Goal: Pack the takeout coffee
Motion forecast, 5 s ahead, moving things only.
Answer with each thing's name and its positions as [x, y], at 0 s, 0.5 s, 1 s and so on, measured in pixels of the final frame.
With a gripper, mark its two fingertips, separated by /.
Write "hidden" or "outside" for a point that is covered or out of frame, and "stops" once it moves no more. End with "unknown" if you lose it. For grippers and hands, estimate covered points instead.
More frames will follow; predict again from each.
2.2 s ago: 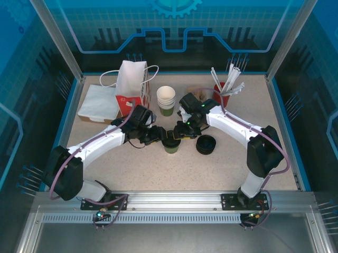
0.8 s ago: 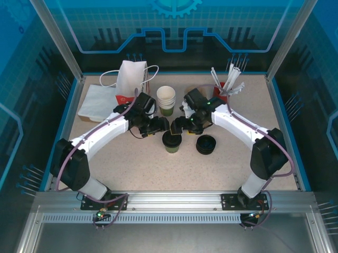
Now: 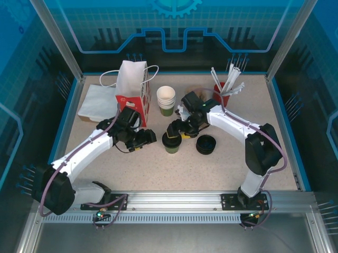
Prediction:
robot's left gripper: [142, 147]/[154, 141] [145, 149]/[157, 143] [150, 148]/[160, 142] [152, 147]/[160, 142] [153, 147]/[161, 142] [153, 147]/[161, 142] [154, 147]/[162, 142] [156, 146]/[162, 143] stops
robot's right gripper: [169, 137]/[181, 138] [169, 142]/[180, 144] [172, 141]/[182, 142] [173, 140]/[181, 141] [174, 140]/[181, 141] [175, 140]/[182, 141] [176, 141]/[182, 141] stops

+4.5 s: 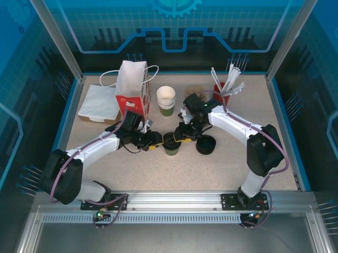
robot's left gripper: [157, 147]/[162, 144] [158, 147]/[163, 144] [157, 146]/[163, 143] [155, 148]/[163, 143] [153, 149]/[163, 143] [153, 148]/[163, 141] [153, 144]/[163, 137] [145, 138]/[157, 131] [133, 142]/[146, 134] stops
robot's right gripper: [177, 141]/[183, 142] [178, 142]/[183, 142] [177, 141]/[183, 141] [176, 141]/[182, 141] [177, 141]/[183, 141] [177, 141]/[183, 141] [176, 140]/[183, 141] [173, 135]/[190, 130] [166, 143]/[182, 134] [163, 145]/[179, 135] [162, 145]/[178, 135]

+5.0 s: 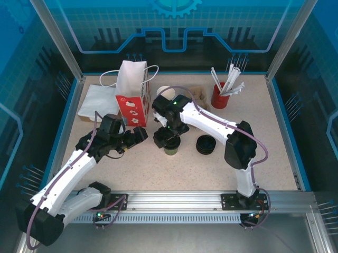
green paper coffee cup: [171, 145] [171, 145] [171, 145] [171, 145] [171, 145] [172, 146] [173, 146] [198, 136] [225, 125] [229, 122] [227, 121]
black plastic lid: [171, 141] [171, 141] [171, 141] [171, 141] [171, 141] [172, 142] [173, 142] [199, 132] [228, 121] [231, 117] [228, 116]
robot's left gripper: [132, 144]/[146, 136] [132, 144]/[146, 136] [131, 144]/[146, 136] [130, 145]/[145, 136] [130, 145]/[145, 137] [130, 146]/[145, 137] [130, 146]/[145, 137] [129, 144]/[144, 136] [121, 135]/[138, 129] [118, 134]/[136, 129] [118, 134]/[136, 128]
robot's right gripper: [162, 145]/[178, 135] [163, 144]/[179, 134] [163, 145]/[178, 135] [163, 147]/[178, 137] [163, 149]/[178, 138] [164, 150]/[178, 140] [166, 152]/[179, 143] [178, 143]/[193, 135] [219, 124]/[236, 124] [220, 122]/[235, 122] [219, 121]/[234, 121]

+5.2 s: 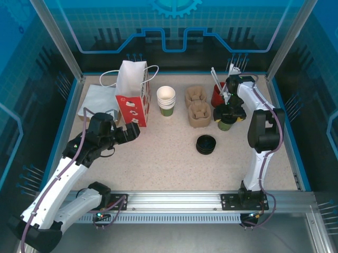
red and white paper bag: [133, 95] [133, 95] [133, 95] [133, 95] [133, 95] [133, 95] [133, 95] [131, 95] [133, 107] [145, 122] [155, 127]
robot's left gripper: [118, 134]/[136, 128] [117, 134]/[135, 129] [112, 124]/[131, 117] [108, 113]/[128, 106] [102, 95]/[121, 88] [107, 80]/[125, 77] [112, 79]/[122, 78] [118, 80]/[118, 80] [118, 93]/[119, 93] [130, 110]/[130, 110] [139, 117]/[141, 115]
robot's right gripper: [218, 121]/[235, 121] [219, 121]/[237, 121] [224, 110]/[244, 110] [223, 116]/[242, 116] [223, 118]/[242, 119] [225, 117]/[244, 119] [226, 118]/[246, 120] [227, 119]/[246, 122] [227, 119]/[246, 122] [222, 120]/[240, 124] [218, 120]/[233, 125]

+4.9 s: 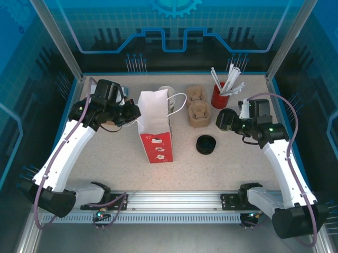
brown pulp cup carrier: [198, 105] [198, 105] [198, 105] [198, 105] [198, 105] [198, 102] [204, 83] [197, 66] [185, 63] [184, 65] [176, 82]
robot's left gripper: [139, 114]/[140, 114] [132, 116]/[143, 111] [120, 109]/[136, 104] [119, 110]/[135, 105] [119, 110]/[135, 105] [120, 110]/[135, 105] [133, 100]/[144, 97] [162, 90]/[167, 88] [175, 86]/[178, 85] [175, 85]/[175, 85] [166, 102]/[166, 102]
robot's right gripper: [219, 120]/[235, 125] [210, 115]/[222, 117] [204, 113]/[213, 113] [205, 110]/[213, 111] [206, 110]/[209, 111] [207, 107]/[207, 107] [215, 94]/[215, 94] [214, 79]/[214, 79] [203, 80]/[203, 80] [201, 80]/[202, 80] [206, 88]/[215, 81]

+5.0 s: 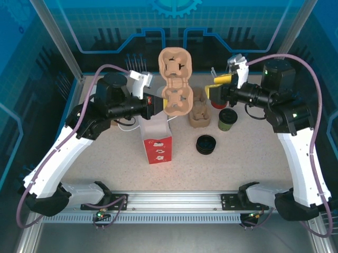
brown pulp cup carrier: [176, 82] [177, 88] [177, 91] [176, 92] [175, 88] [161, 89] [155, 96] [152, 104] [151, 107] [151, 111] [154, 117]
robot's left gripper: [166, 102]/[166, 102] [166, 109]/[167, 109] [166, 110]/[167, 110] [166, 110]/[166, 110] [151, 107]/[160, 111] [121, 115]/[131, 110] [133, 119]/[140, 113] [137, 118]/[140, 116] stops
robot's right gripper: [206, 88]/[215, 81] [186, 104]/[192, 81] [178, 102]/[180, 83] [177, 99]/[178, 89] [177, 97]/[178, 88] [165, 95]/[166, 88] [154, 100]/[154, 94] [156, 107]/[156, 102] [155, 111]/[154, 105] [153, 116]/[152, 111] [157, 120]/[156, 116]

